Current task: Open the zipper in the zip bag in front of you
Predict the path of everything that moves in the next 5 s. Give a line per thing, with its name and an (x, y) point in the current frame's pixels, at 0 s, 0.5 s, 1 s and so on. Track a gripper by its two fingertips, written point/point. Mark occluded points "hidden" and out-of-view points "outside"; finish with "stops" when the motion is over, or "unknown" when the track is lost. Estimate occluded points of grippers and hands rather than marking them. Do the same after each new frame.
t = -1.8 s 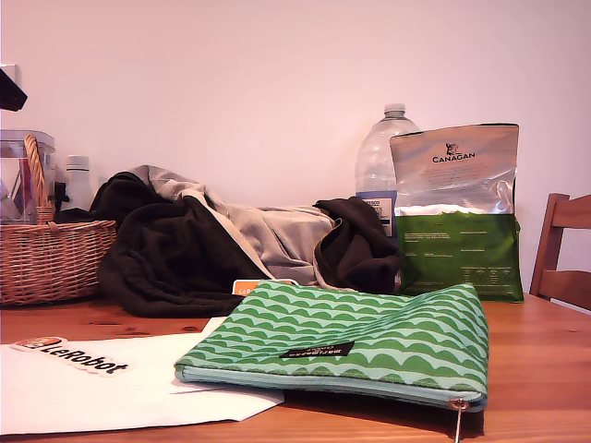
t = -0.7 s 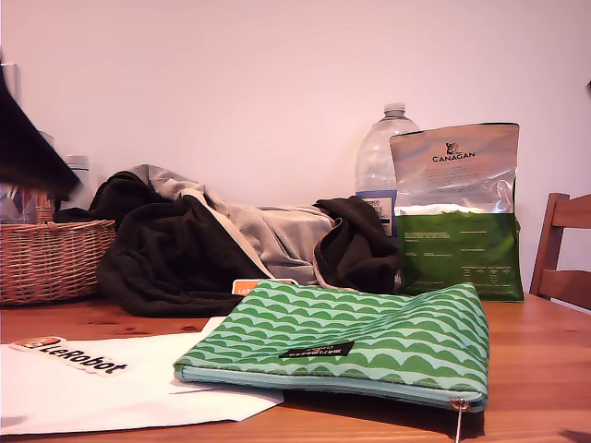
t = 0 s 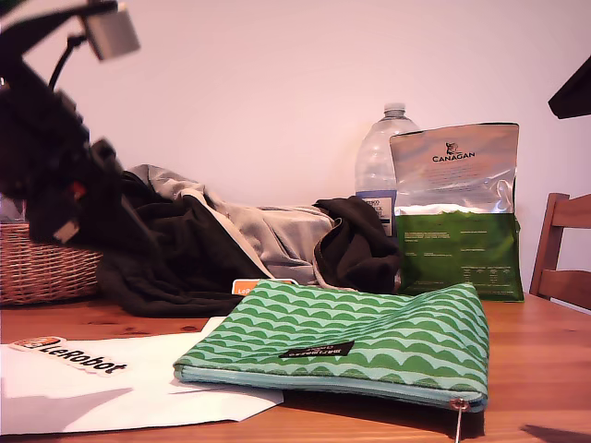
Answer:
green patterned zip pouch: (346, 343) (346, 343) (346, 343) (348, 343) (358, 340) (393, 329) (405, 312) (393, 284) (379, 262) stops
robot's left gripper: (154, 255)/(154, 255) (157, 269)/(162, 265) (164, 344)/(199, 315) (171, 378)/(208, 347) (190, 374)/(225, 342) (244, 327)/(247, 324) (279, 269)/(281, 266) (277, 226)/(278, 222) (288, 178)/(289, 174) (289, 174)/(290, 170) (289, 173)/(290, 169)
robot's right gripper: (554, 111)/(554, 111) (551, 105)/(552, 106) (550, 103)/(551, 104) (550, 104)/(551, 104) (549, 101)/(549, 101) (549, 102)/(550, 102) (543, 108)/(549, 114) (584, 137)/outside (553, 246)/(574, 251) (561, 268)/(589, 273) (528, 281)/(556, 285)

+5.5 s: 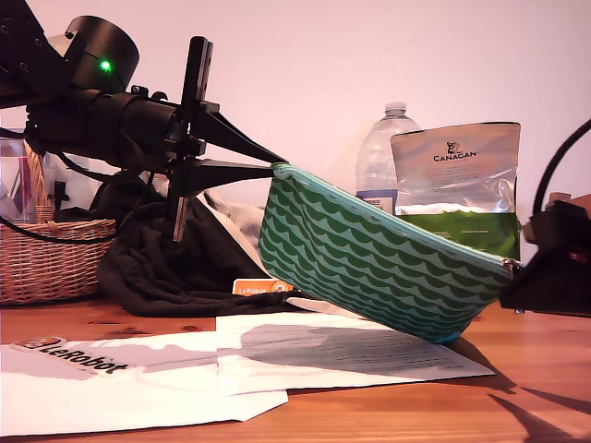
green patterned zip pouch: (377, 258) (377, 258) (378, 266) (367, 284) (364, 289) (365, 302) (362, 314) (359, 311) (354, 300) (343, 288) (344, 276)
robot's left gripper: (289, 172)/(290, 168) (290, 171)/(290, 168) (289, 176)/(289, 172) (279, 209)/(281, 205) (306, 211)/(307, 208) (285, 243)/(298, 204) (216, 308)/(240, 273) (200, 290)/(222, 268) (273, 186)/(290, 170) (307, 190)/(319, 182) (368, 208)/(384, 208)
robot's right gripper: (505, 303)/(533, 307) (507, 310)/(520, 311) (508, 307)/(510, 307) (489, 327)/(491, 327) (484, 334)/(485, 334) (496, 343)/(498, 343) (504, 346)/(505, 346) (485, 292)/(486, 292) (497, 300)/(498, 300) (461, 271)/(462, 272) (443, 229)/(444, 229)

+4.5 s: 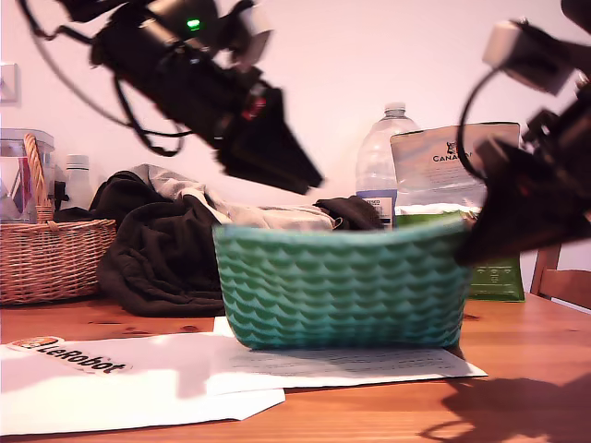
green patterned zip pouch: (342, 285) (344, 275) (337, 269) (338, 272) (350, 274) (367, 275) (355, 277) (345, 270) (346, 269) (351, 269) (352, 270)
robot's left gripper: (310, 192)/(323, 185) (361, 211)/(377, 212) (333, 226)/(347, 231) (355, 246)/(356, 247) (379, 246)/(380, 247) (381, 246)/(382, 246) (359, 243)/(360, 244) (345, 231)/(345, 232) (346, 226)/(346, 226) (342, 221)/(343, 223) (316, 115)/(316, 114)
robot's right gripper: (458, 267)/(459, 267) (443, 229)/(444, 229) (430, 209)/(431, 209) (440, 221)/(441, 222) (435, 203)/(437, 203) (408, 206)/(409, 206) (423, 228)/(441, 234) (447, 202)/(457, 194) (432, 202)/(436, 194) (428, 215)/(429, 214) (428, 215)/(429, 214)

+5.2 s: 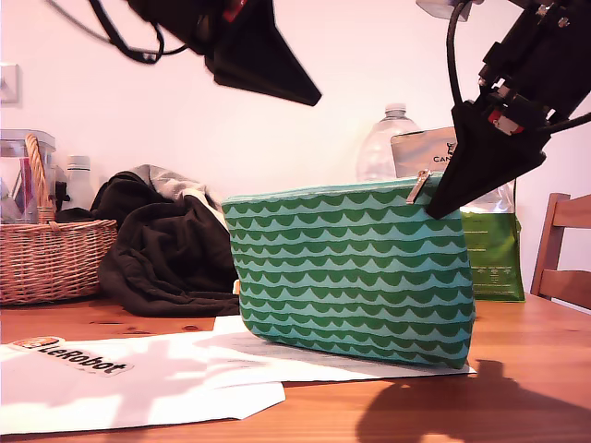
robot's left gripper: (318, 102)/(318, 101) (289, 129)/(289, 129) (348, 167)/(356, 164) (356, 186)/(378, 181) (373, 181)/(396, 176) (373, 183)/(396, 179) (380, 182)/(387, 181) (394, 178)/(397, 177) (404, 176)/(406, 176) (385, 181)/(388, 180) (341, 191)/(344, 191)
robot's right gripper: (428, 216)/(429, 214) (424, 214)/(425, 213) (415, 211)/(416, 210) (405, 203)/(407, 202) (397, 197)/(398, 197) (395, 196)/(396, 196) (395, 196)/(396, 196) (397, 196)/(399, 196) (424, 212)/(425, 211) (429, 216)/(430, 215) (439, 221)/(439, 219)

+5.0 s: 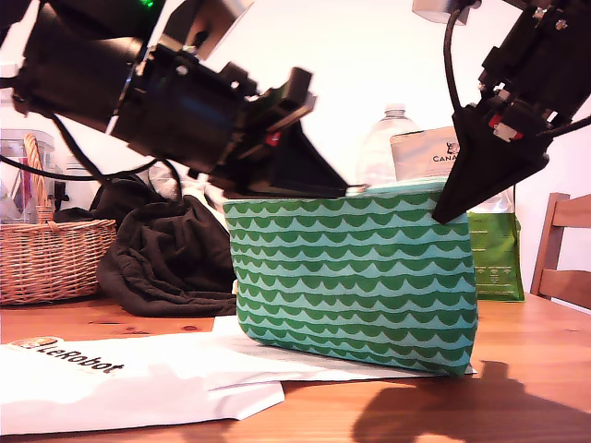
green patterned zip pouch: (355, 278) (360, 279) (359, 277) (364, 270) (362, 306) (351, 329) (343, 336) (342, 354) (342, 360) stops
robot's left gripper: (341, 191)/(344, 191) (278, 212)/(280, 212) (226, 219)/(228, 219) (229, 226)/(231, 226) (214, 287)/(230, 273) (209, 239)/(209, 238) (187, 242)/(187, 242) (185, 245)/(185, 244) (197, 209)/(197, 209) (185, 137)/(185, 137) (97, 129)/(97, 129)
robot's right gripper: (439, 221)/(439, 219) (443, 222)/(444, 220) (439, 217)/(439, 216) (443, 204)/(443, 202) (435, 280)/(435, 278) (448, 336)/(448, 334) (477, 370)/(478, 351) (481, 278)/(487, 271) (345, 180)/(354, 181) (368, 103)/(369, 104) (478, 140)/(478, 140)

